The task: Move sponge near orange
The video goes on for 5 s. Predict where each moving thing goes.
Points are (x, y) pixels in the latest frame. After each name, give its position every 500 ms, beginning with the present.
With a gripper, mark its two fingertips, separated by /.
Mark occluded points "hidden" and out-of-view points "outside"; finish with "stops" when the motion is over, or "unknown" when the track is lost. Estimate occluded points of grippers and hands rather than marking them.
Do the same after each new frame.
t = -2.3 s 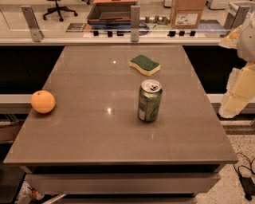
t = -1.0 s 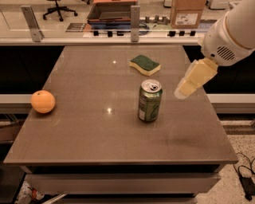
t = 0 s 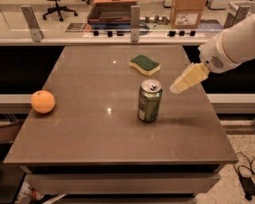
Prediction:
robot gripper: (173, 90)/(199, 48) (164, 88)/(190, 50) (157, 86)/(183, 52) (151, 84)/(178, 53) (144, 82)/(172, 55) (144, 80)/(171, 54) (144, 78)/(172, 54) (145, 77)/(173, 53) (145, 75)/(173, 53) (143, 75)/(170, 54) (141, 76)/(167, 56)

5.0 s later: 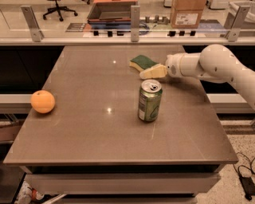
green and yellow sponge: (145, 65) (145, 64) (145, 63) (146, 62) (146, 62) (146, 62) (146, 58) (147, 53) (143, 49) (132, 48) (120, 48)
robot gripper: (141, 76)/(167, 56) (142, 73)/(163, 58) (143, 71)/(160, 59) (145, 69)/(158, 59) (145, 69)/(157, 59) (145, 69)/(157, 59) (146, 66)/(159, 56) (148, 61)/(161, 50) (144, 57)/(157, 46) (134, 55)/(148, 44) (122, 56)/(136, 44)

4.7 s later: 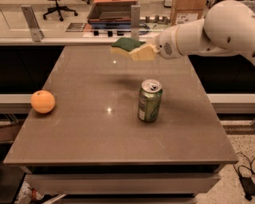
green and yellow sponge: (129, 47) (116, 49) (104, 50) (98, 54) (92, 58) (87, 62) (85, 68) (89, 74) (93, 81) (93, 86) (84, 88)
robot gripper: (131, 55)/(145, 43) (118, 57)/(132, 45) (104, 59)/(120, 46) (97, 64)/(113, 50) (91, 68)/(108, 55) (85, 73)/(102, 59) (82, 79)/(100, 65) (86, 85)/(103, 72) (89, 91)/(106, 79) (89, 96)/(106, 84) (81, 99)/(98, 86)

